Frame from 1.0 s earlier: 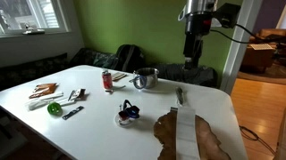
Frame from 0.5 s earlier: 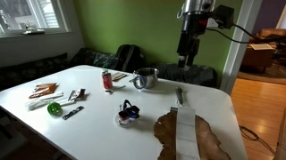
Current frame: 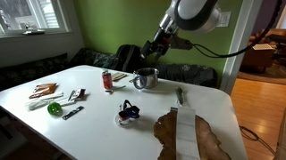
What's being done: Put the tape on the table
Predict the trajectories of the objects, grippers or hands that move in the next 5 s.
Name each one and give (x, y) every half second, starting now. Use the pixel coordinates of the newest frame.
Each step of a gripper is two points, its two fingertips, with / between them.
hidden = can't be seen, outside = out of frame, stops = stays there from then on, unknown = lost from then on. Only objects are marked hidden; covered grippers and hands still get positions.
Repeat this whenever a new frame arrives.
gripper: (154, 61)/(143, 62) (150, 60)/(139, 61) (160, 65)/(150, 69) (158, 74)/(149, 80) (155, 75)/(147, 81) (158, 73)/(152, 78) (156, 76)/(149, 81) (151, 82)/(144, 86) (147, 81)/(141, 86) (145, 82)/(139, 86) (144, 80)/(139, 84)

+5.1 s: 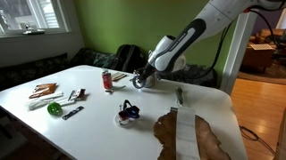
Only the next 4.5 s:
blue tape roll: (139, 82) (132, 80) (124, 79) (133, 86) (155, 81) (166, 85) (161, 88) (149, 95) (147, 97) (148, 98)
gripper: (143, 80)/(139, 83) (141, 80)/(139, 82) (129, 77)/(126, 78) (136, 84)/(134, 85) (158, 77)/(157, 79) (169, 81)/(168, 82) (164, 86)/(162, 85) (152, 93)/(149, 93) (150, 91)/(144, 89) (148, 78)/(141, 78)

